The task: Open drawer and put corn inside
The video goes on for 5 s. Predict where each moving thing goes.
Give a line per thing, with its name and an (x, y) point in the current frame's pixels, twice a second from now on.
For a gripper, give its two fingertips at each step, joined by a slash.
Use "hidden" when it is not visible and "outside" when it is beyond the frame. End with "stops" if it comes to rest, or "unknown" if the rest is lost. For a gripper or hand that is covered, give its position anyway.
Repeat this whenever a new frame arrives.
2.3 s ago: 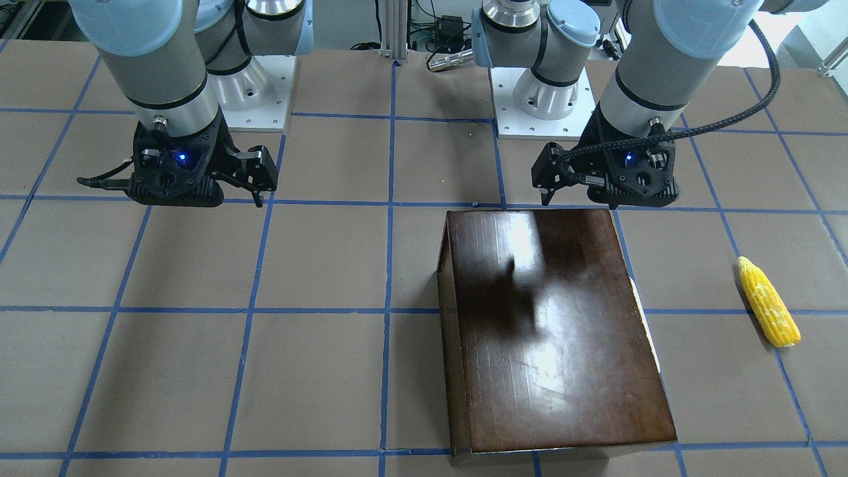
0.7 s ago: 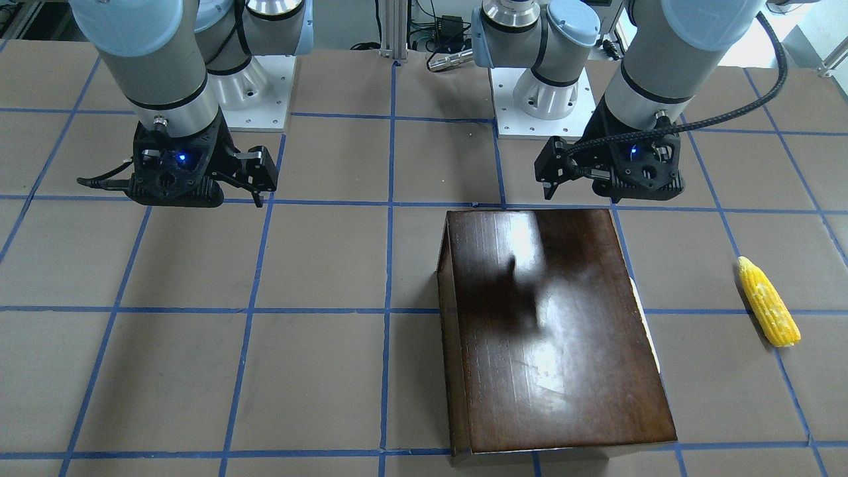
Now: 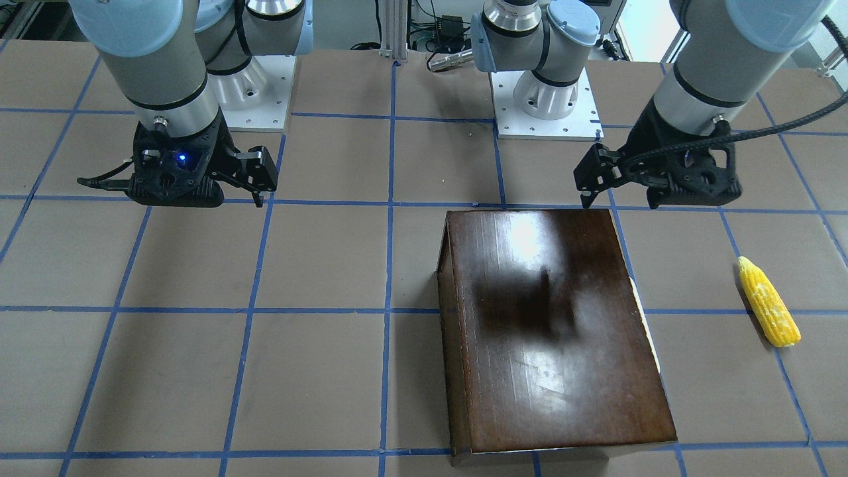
wooden drawer with white handle: (562, 325) (562, 325) (562, 325) (562, 325) (562, 325) (562, 325) (562, 325) (563, 325) (567, 325) (574, 325) (581, 325)
robot's left gripper: (645, 205)/(584, 205) (731, 218)/(671, 216) (757, 246)/(703, 241) (732, 293)/(685, 286) (707, 315)/(665, 308) (683, 331)/(645, 323) (670, 339)/(634, 329) (663, 341)/(629, 332) (670, 344)/(634, 333) (683, 345)/(645, 334) (690, 346)/(652, 333)

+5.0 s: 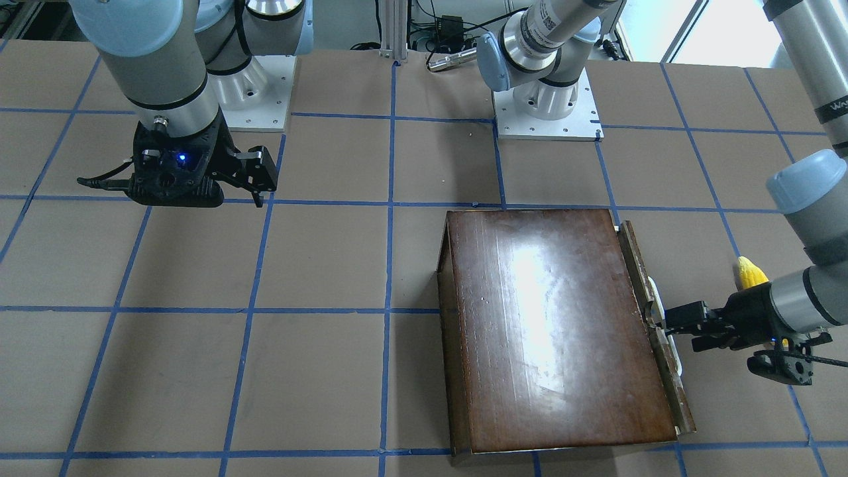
wooden drawer with white handle: (580, 325) (591, 325) (601, 325) (611, 325) (618, 325) (628, 325) (635, 325) stops
robot's left gripper: (690, 346)/(652, 333) (699, 343)/(662, 330) (713, 343)/(675, 328) (726, 345)/(686, 328) (735, 348)/(695, 329) (745, 346)/(705, 326) (755, 348)/(714, 327) (761, 346)/(720, 325) (812, 328)/(768, 313) (841, 322)/(799, 321) (817, 317)/(782, 327)

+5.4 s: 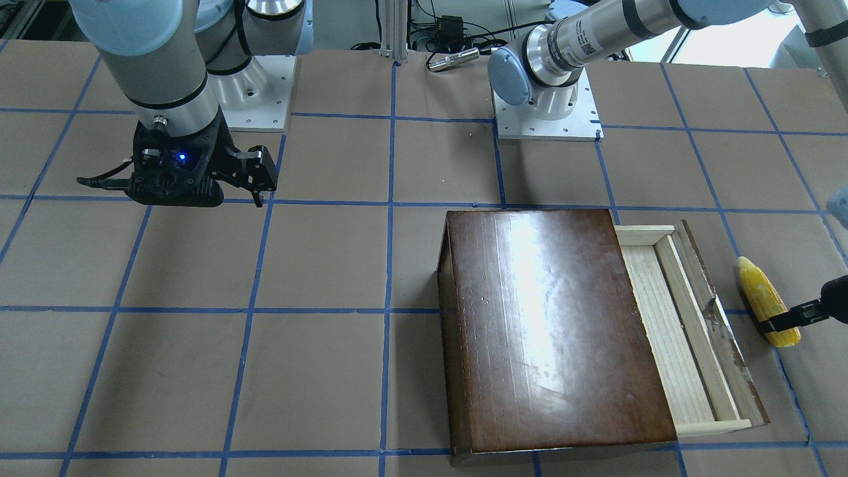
yellow corn cob: (768, 302) (768, 302) (786, 299) (819, 295) (824, 294) (770, 301) (715, 308) (691, 314) (676, 320) stops
robot's left gripper: (799, 316)/(764, 328) (785, 313)/(751, 324) (778, 317)/(764, 322) (825, 319)/(811, 322) (842, 316)/(826, 316) (773, 324)/(756, 323) (712, 330)/(697, 331) (678, 330)/(666, 332) (673, 335)/(653, 338) (699, 329)/(652, 335) (704, 301)/(647, 302)

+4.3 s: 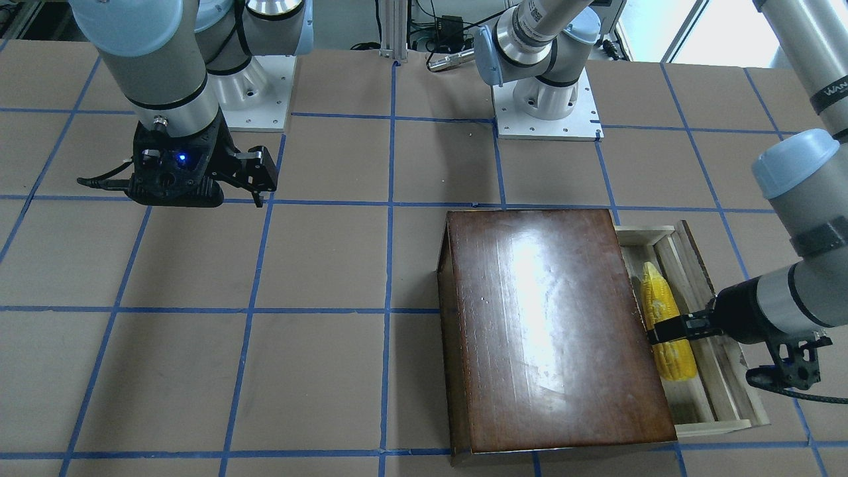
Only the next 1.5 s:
robot's left gripper: (682, 333)/(650, 338) (709, 318)/(658, 322) (671, 284)/(610, 283) (611, 241)/(546, 236)

